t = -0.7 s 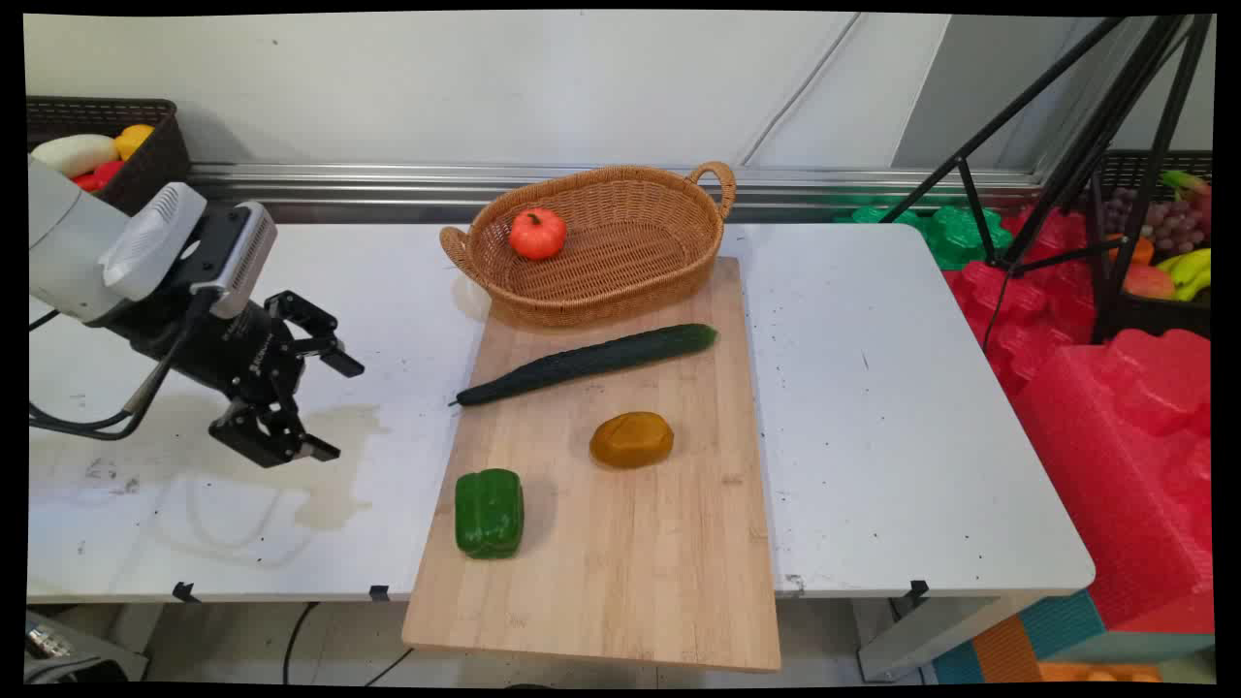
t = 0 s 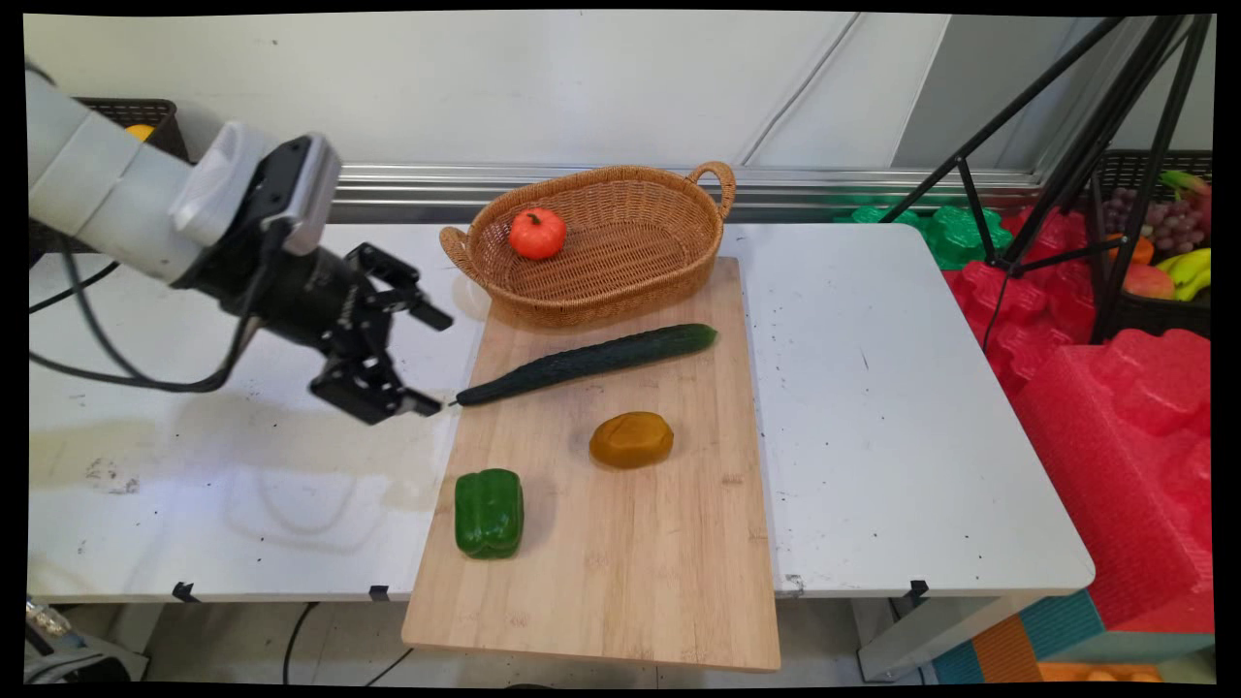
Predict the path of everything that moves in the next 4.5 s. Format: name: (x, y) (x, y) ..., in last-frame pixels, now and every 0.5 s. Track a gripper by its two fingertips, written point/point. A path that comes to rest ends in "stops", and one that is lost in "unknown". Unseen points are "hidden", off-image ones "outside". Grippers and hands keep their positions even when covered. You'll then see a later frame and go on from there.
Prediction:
yellow-brown potato: (632, 440) (632, 440) (632, 440) (633, 439) (634, 439) (642, 423) (661, 376) (670, 255) (652, 162) (612, 184)
black robot gripper: (438, 409)/(450, 322) (516, 418)/(518, 334) (573, 427)/(569, 351) (600, 438)/(594, 376) (627, 450)/(619, 400) (651, 441)/(640, 398) (671, 395)/(659, 354) (679, 275)/(669, 237) (663, 183)/(652, 147) (621, 202)/(613, 170)

